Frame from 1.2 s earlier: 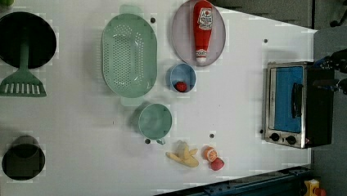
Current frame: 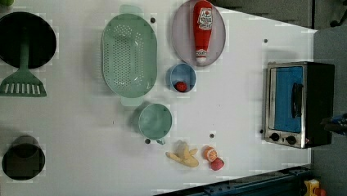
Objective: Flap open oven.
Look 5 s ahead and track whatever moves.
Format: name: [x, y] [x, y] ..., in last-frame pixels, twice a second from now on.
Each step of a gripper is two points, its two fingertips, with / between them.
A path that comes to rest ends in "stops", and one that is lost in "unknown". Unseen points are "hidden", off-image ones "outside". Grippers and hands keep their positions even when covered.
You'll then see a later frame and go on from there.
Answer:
blue oven door with black handle: [288, 100] [288, 100] [288, 100] [288, 100] [288, 100] [288, 100] [287, 100] [284, 99] [275, 99] [265, 99] [259, 99]
black robot gripper: [324, 127]/[322, 121] [324, 123]/[323, 118] [327, 115]/[327, 112] [321, 108]/[322, 105] [306, 105]/[306, 103] [300, 105]/[300, 102] [297, 104]/[298, 101] [288, 103]/[289, 100] [274, 103]/[275, 100] [260, 103]/[260, 100] [252, 102]/[253, 99]

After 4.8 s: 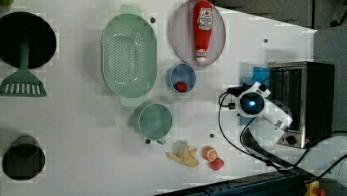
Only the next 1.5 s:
black robot gripper: [251, 103]/[252, 101] [255, 100]/[256, 97] [275, 97]/[276, 94] [293, 95]/[294, 90]

